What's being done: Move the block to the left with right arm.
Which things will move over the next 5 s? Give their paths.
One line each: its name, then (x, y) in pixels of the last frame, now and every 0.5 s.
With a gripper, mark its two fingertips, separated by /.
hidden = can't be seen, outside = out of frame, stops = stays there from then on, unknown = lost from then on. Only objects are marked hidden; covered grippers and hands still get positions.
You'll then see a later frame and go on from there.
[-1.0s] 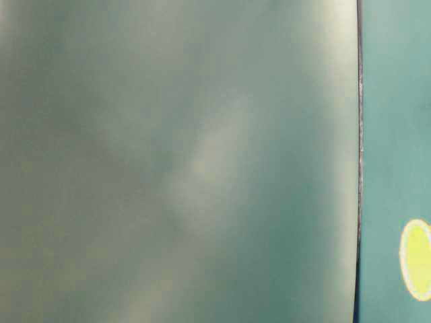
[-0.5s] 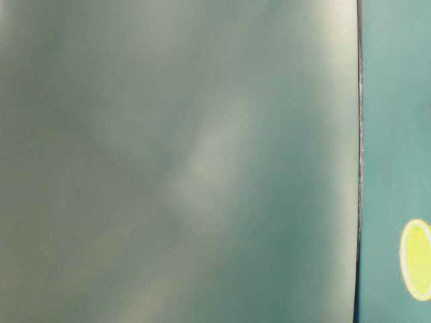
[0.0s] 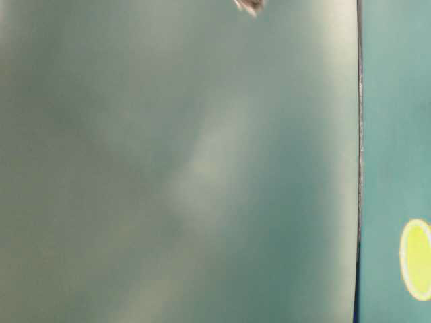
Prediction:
orange block: hidden hidden hidden hidden hidden hidden (317, 205) (300, 264) hidden hidden hidden
black robot gripper: (260, 11)/(255, 16) (306, 53)/(300, 61) (414, 82)/(399, 87) (428, 67)/(421, 72) outside outside (327, 205)/(317, 207) (309, 266)/(298, 268) outside outside outside

